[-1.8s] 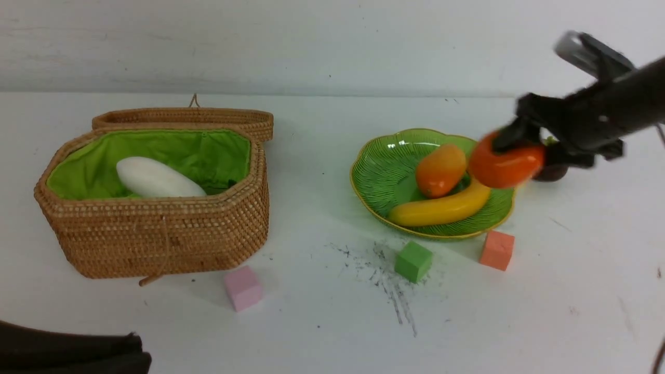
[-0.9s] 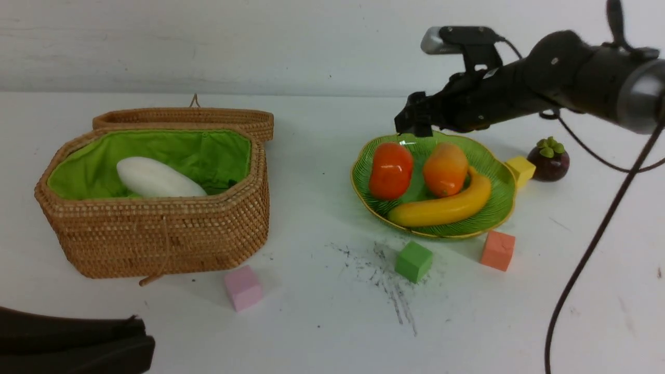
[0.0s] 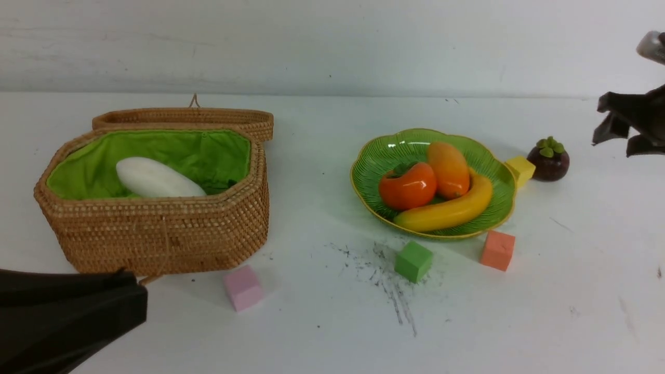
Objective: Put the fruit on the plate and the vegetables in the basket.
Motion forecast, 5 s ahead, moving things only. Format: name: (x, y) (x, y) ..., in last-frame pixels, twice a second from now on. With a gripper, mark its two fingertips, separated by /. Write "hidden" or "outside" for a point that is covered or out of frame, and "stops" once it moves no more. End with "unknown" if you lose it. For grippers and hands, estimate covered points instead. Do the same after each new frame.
dark purple mangosteen: (548, 161) (548, 161) (548, 161) (548, 161) (548, 161) (548, 161) (553, 156) (528, 149) (477, 144) (468, 169) (472, 202)
robot's left gripper: (134, 291)/(140, 299) (134, 290)/(140, 299) (135, 293)/(141, 302) (135, 293)/(141, 302) (135, 293)/(141, 302) (136, 293)/(142, 302) (136, 293)/(142, 302) (130, 269)/(137, 277) (90, 172)/(98, 178) (102, 196)/(110, 204) (109, 213)/(118, 221)
robot's right gripper: (596, 140)/(626, 150) (528, 129)/(567, 137) (529, 155)/(567, 161) (528, 158)/(563, 164) (528, 159)/(562, 165) (528, 159)/(562, 166) (528, 159)/(563, 165) (552, 113)/(590, 119) (459, 136)/(492, 142) (445, 164)/(480, 166) (460, 166)/(501, 164)

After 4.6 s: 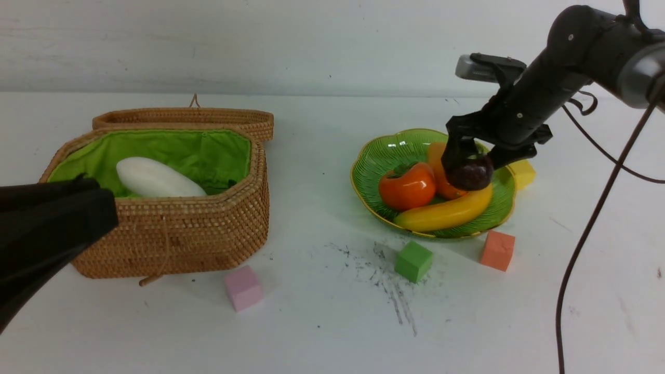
dark purple mangosteen: (470, 169) (473, 210) stops
robot's left gripper: (103, 198)/(111, 205) (111, 216)/(119, 224) (112, 222)/(119, 230) outside (62, 373)/(62, 373) outside outside outside outside (1, 358)/(1, 358) outside
robot's right gripper: (445, 165)/(483, 166) (462, 166)/(502, 164) (505, 110)/(527, 109) outside outside outside outside outside stops

